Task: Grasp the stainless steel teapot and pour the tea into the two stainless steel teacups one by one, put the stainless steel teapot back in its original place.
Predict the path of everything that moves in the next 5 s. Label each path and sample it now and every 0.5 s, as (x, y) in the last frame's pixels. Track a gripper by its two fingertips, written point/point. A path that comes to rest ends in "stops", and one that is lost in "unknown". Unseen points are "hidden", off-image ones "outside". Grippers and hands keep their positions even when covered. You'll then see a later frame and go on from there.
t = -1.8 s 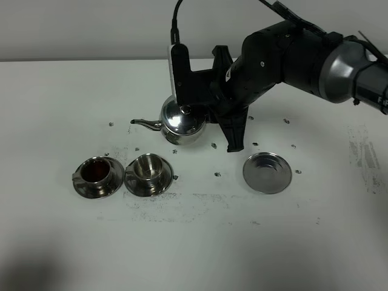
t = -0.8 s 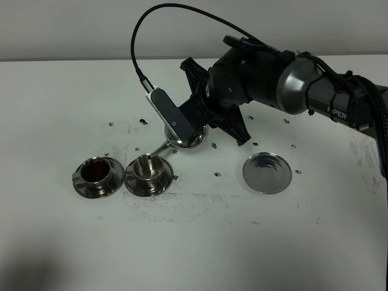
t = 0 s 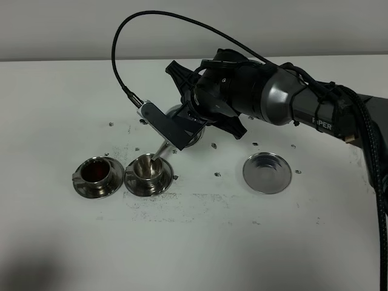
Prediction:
stainless steel teapot: (182, 128) (178, 125) (175, 121) (173, 119) (171, 117) (170, 115) (169, 114) (170, 120) (172, 121) (177, 117) (187, 132)
black robot gripper: (199, 112)/(194, 107) (194, 109)/(188, 104) (190, 105)/(184, 100) (187, 103)/(181, 98) (185, 100)/(178, 96) (183, 99)/(177, 94) (182, 97)/(175, 93) (185, 103)/(179, 98) (191, 106)/(185, 101) (200, 107)/(195, 101) (209, 141)/(211, 134)

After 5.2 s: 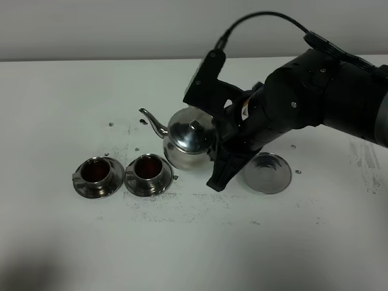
stainless steel teapot: (191, 138) (198, 166) (197, 172) (197, 174) (206, 165) (230, 145) (267, 141) (273, 149) (272, 156) stops
black robot gripper: (213, 155)/(218, 148) (218, 187)/(224, 181) (216, 193)/(222, 187) (216, 195)/(223, 189) (224, 188)/(231, 182) (247, 170)/(254, 164) (281, 169)/(288, 164) (287, 177)/(294, 172) (285, 183)/(293, 178) (284, 185)/(299, 178) (295, 161)/(311, 152)

